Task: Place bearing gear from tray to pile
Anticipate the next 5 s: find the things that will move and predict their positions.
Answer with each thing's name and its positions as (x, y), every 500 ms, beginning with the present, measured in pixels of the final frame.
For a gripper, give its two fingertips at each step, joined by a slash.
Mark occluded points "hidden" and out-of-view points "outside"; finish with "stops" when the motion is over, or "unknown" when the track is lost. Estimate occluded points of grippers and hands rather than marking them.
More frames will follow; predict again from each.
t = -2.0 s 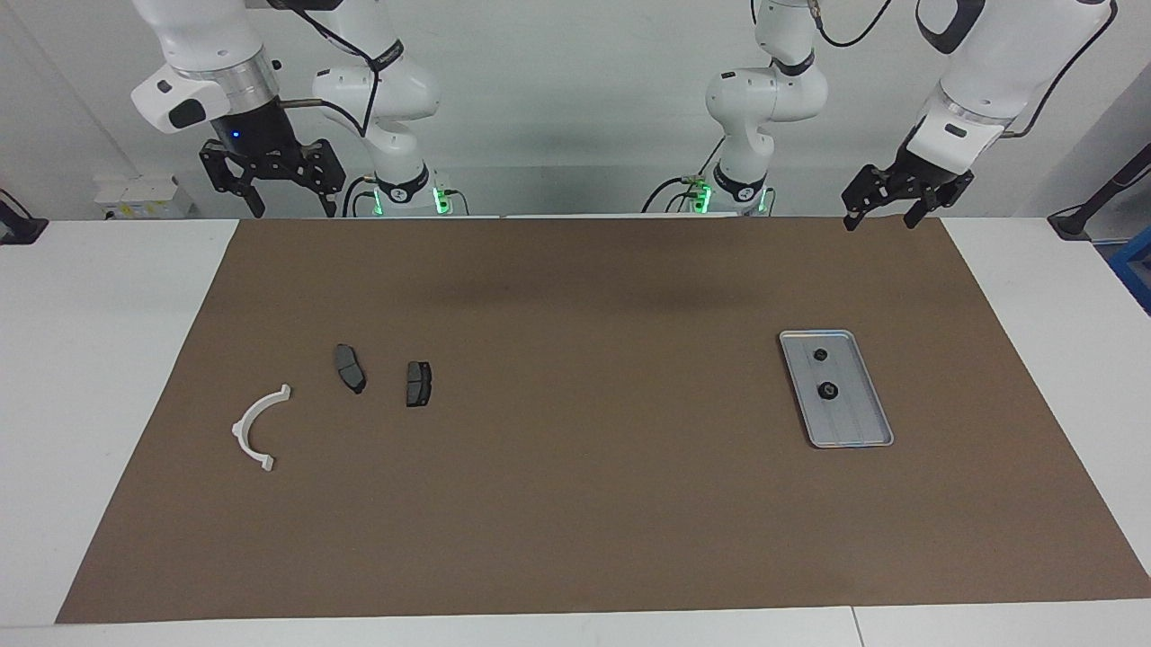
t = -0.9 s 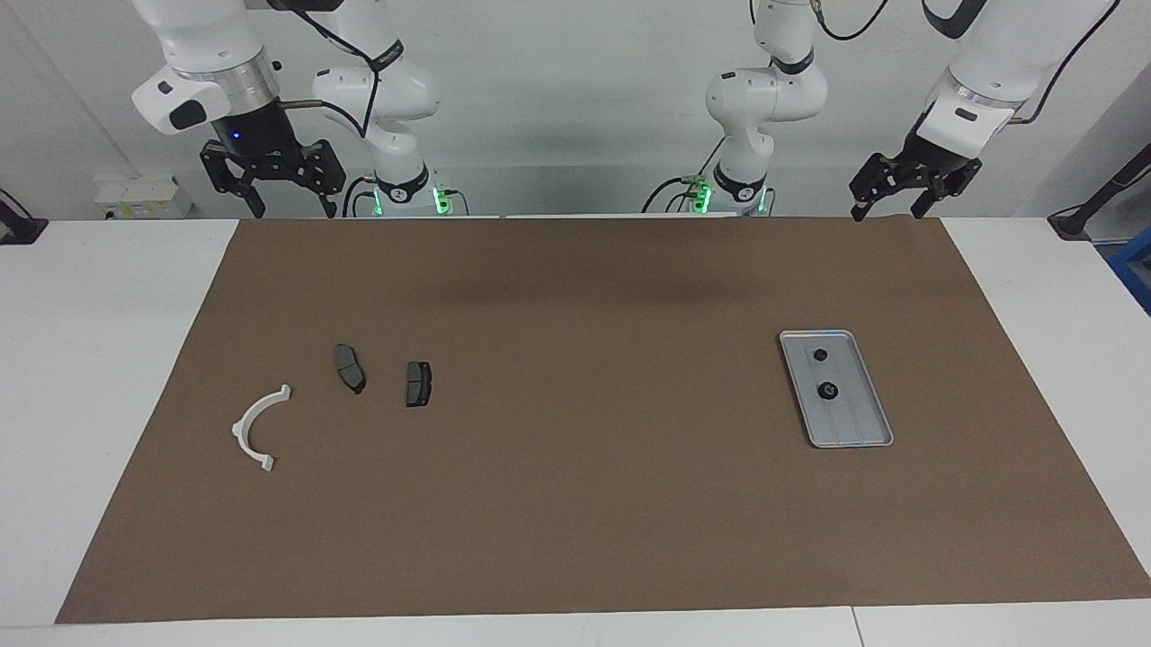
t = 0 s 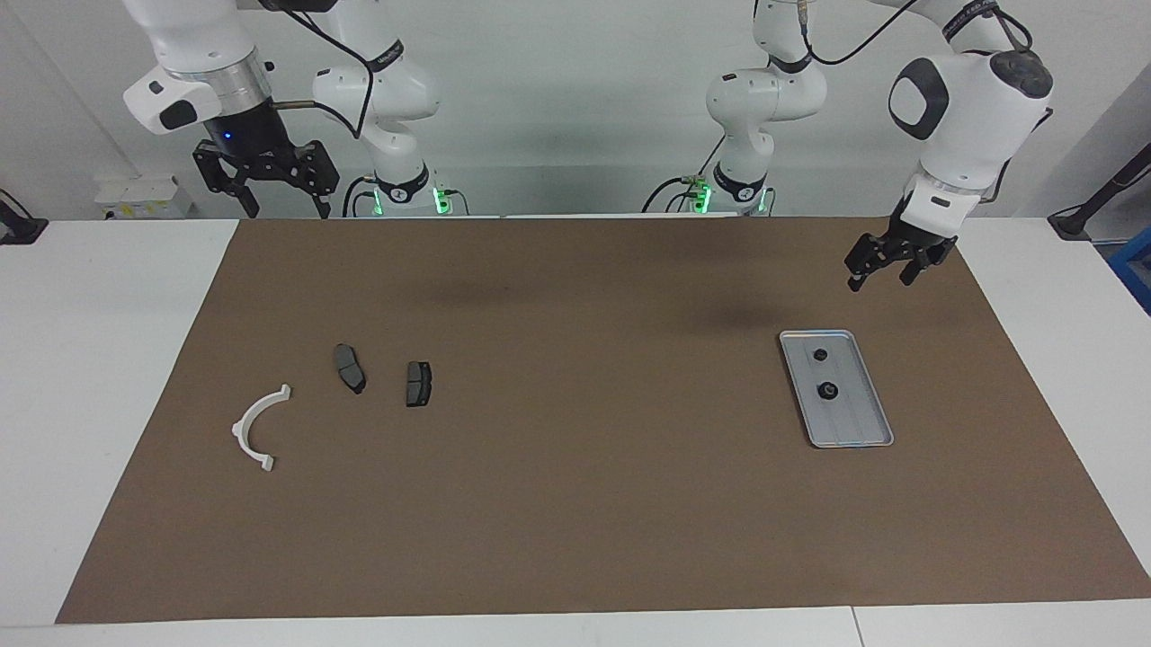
small black bearing gear: (820, 354) (820, 354) (820, 354) (820, 354) (820, 354) (820, 354) (820, 354) (820, 354) (807, 355) (723, 359) (639, 363)
robot's left gripper: (856, 288)/(905, 281) (837, 325)/(884, 319) (825, 341)/(870, 335) (813, 355)/(853, 350) (805, 354)/(844, 349) (803, 355)/(842, 350) (803, 356)/(839, 352) (815, 357)/(830, 355) (826, 354)/(837, 353) (767, 344)/(779, 341) (636, 366)/(648, 363)
robot's right gripper: (256, 213)/(323, 214) (256, 213)/(323, 214) (257, 213)/(323, 214) (259, 213)/(325, 214) (271, 217)/(337, 217) (343, 255)/(403, 260) (393, 287)/(447, 296) (394, 288)/(448, 297) (394, 289)/(448, 297) (394, 289)/(448, 298) (401, 296)/(455, 304)

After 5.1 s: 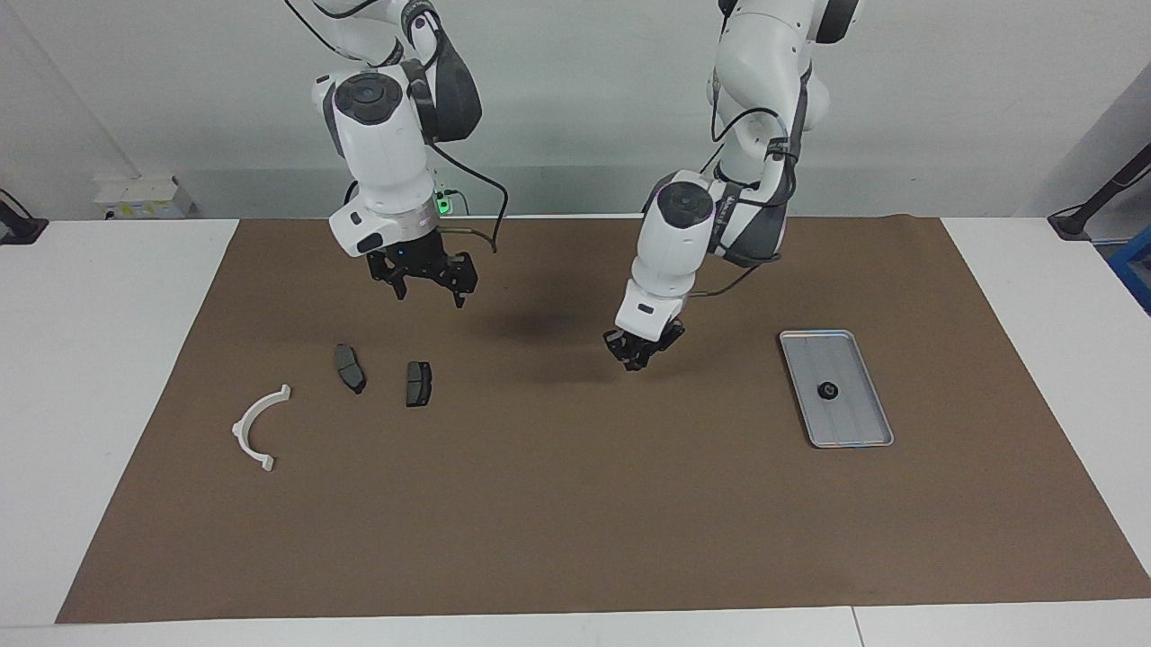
small black bearing gear: (631, 365) (620, 381) (619, 386) stops
robot's left gripper: (628, 369)/(640, 366) (616, 387)/(628, 384) (614, 391)/(625, 388) (604, 393)/(635, 385) (710, 403)/(755, 387) (878, 375)/(925, 361) (832, 384)/(876, 372) (819, 393)/(861, 382) (812, 395)/(852, 384) (820, 397)/(842, 391) (835, 391)/(852, 387)
robot's right gripper: (404, 296)/(458, 304) (415, 296)/(468, 302) (415, 296)/(468, 302) (421, 302)/(475, 308) (466, 310)/(516, 319) (536, 324)/(584, 338) (585, 352)/(630, 371) (597, 377)/(642, 396) (599, 386)/(642, 405) (602, 386)/(639, 402) (617, 393)/(628, 398)

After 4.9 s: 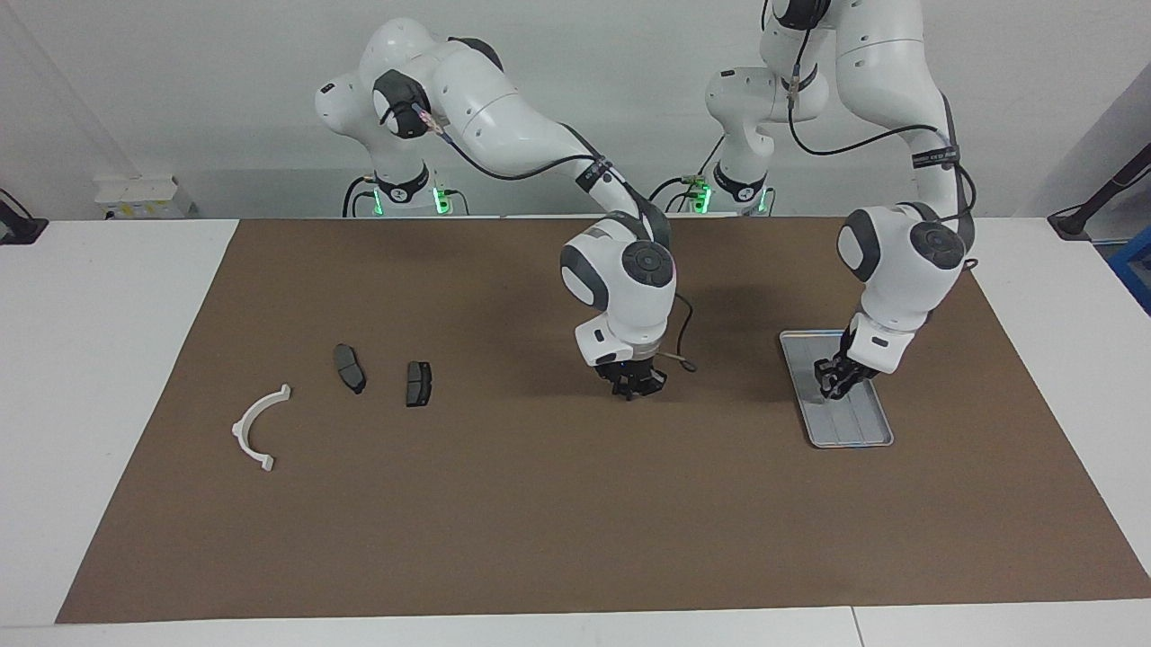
small black bearing gear: (624, 392) (598, 391) (453, 410) (354, 434) (328, 456) stops
larger black bearing gear: (831, 390) (866, 364) (758, 353) (654, 354) (584, 374) (587, 386) stops
robot's left gripper: (827, 395)/(844, 391) (870, 367)/(888, 363) (809, 369)/(827, 364) (642, 348)/(661, 342) (577, 380)/(594, 375) (580, 394)/(597, 389) (581, 399)/(597, 393) (577, 406)/(615, 392) (676, 393)/(722, 376) (924, 328)/(973, 312) (957, 253)/(1009, 241)
robot's right gripper: (617, 393)/(628, 398) (586, 389)/(598, 394) (421, 386)/(436, 387) (348, 441)/(362, 440) (320, 459)/(334, 457) (315, 460)/(346, 455) (304, 441)/(361, 432) (341, 395)/(399, 391) (386, 381)/(442, 384) (523, 344)/(574, 358) (573, 369)/(618, 387)

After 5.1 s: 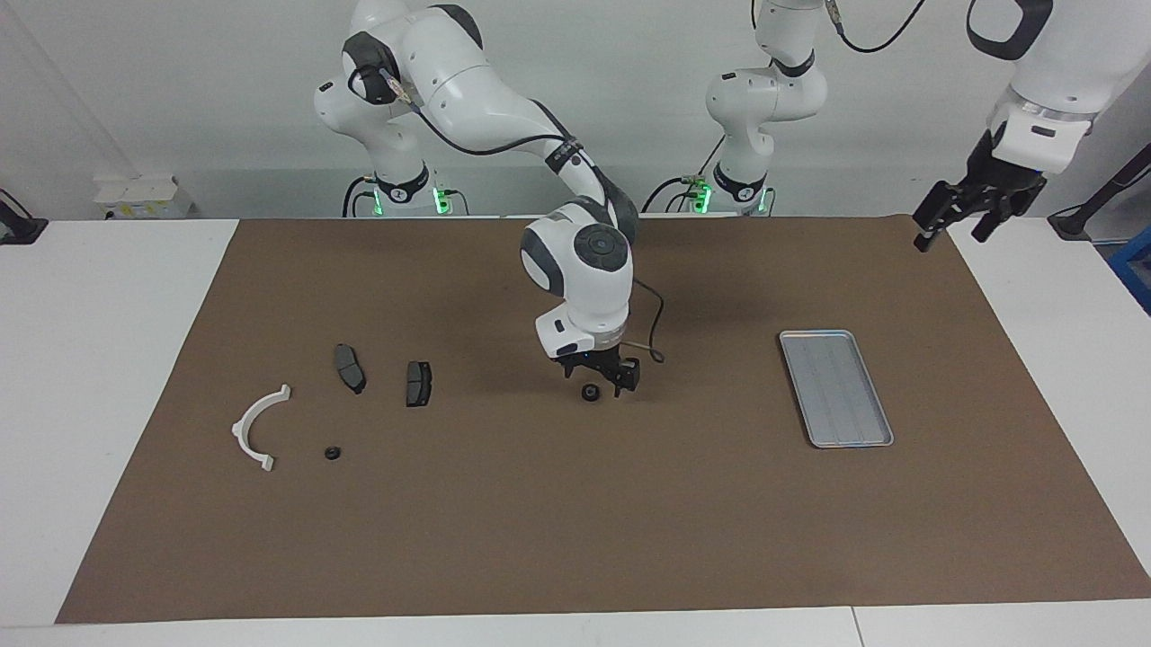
larger black bearing gear: (590, 392) (590, 392) (590, 392) (588, 392) (530, 399) (420, 435) (388, 460) stops
robot's left gripper: (922, 246)/(976, 236) (856, 250)/(913, 247) (857, 259)/(912, 255) (860, 259)/(914, 255) (866, 273)/(922, 268) (858, 271)/(914, 267) (864, 271)/(920, 266) (863, 271)/(918, 266) (865, 259)/(921, 254) stops
robot's right gripper: (571, 377)/(616, 394) (570, 383)/(615, 400) (568, 384)/(611, 400) (578, 390)/(595, 397) (533, 395)/(551, 401) (401, 435)/(422, 434) (378, 463)/(399, 460) (369, 459)/(406, 455) (347, 437)/(404, 431) (331, 407)/(391, 401) (301, 288)/(365, 285)

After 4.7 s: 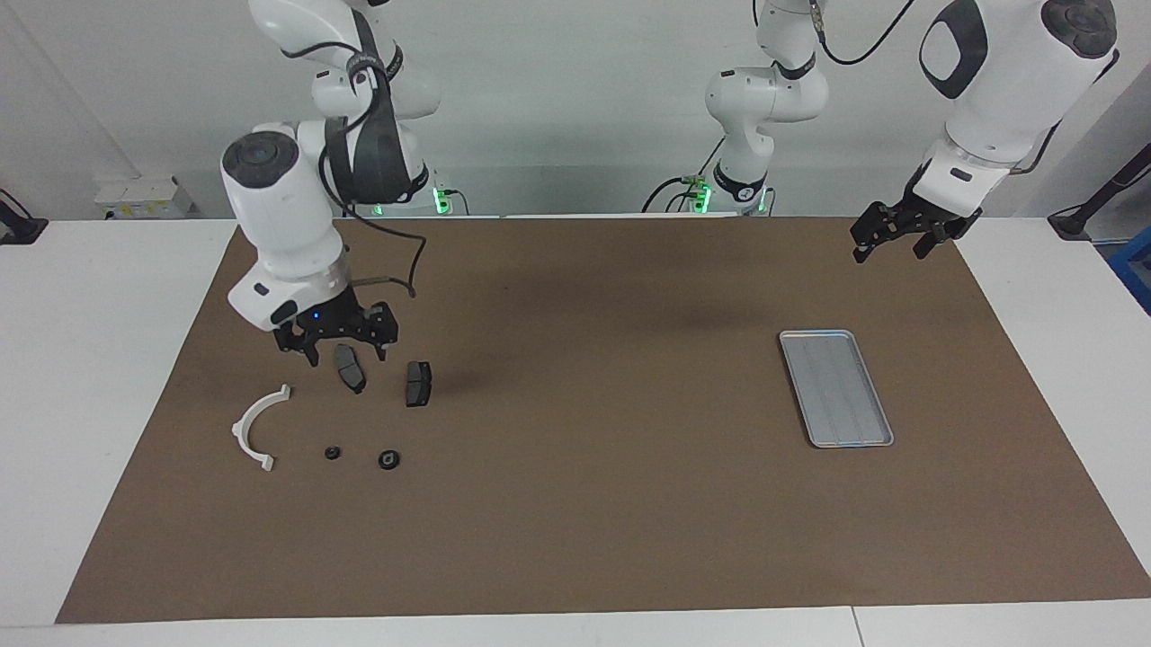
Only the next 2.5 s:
robot's right gripper: (317, 361)/(380, 356) (299, 252)/(363, 248) (303, 216)/(365, 214) (289, 218)/(352, 219) stops

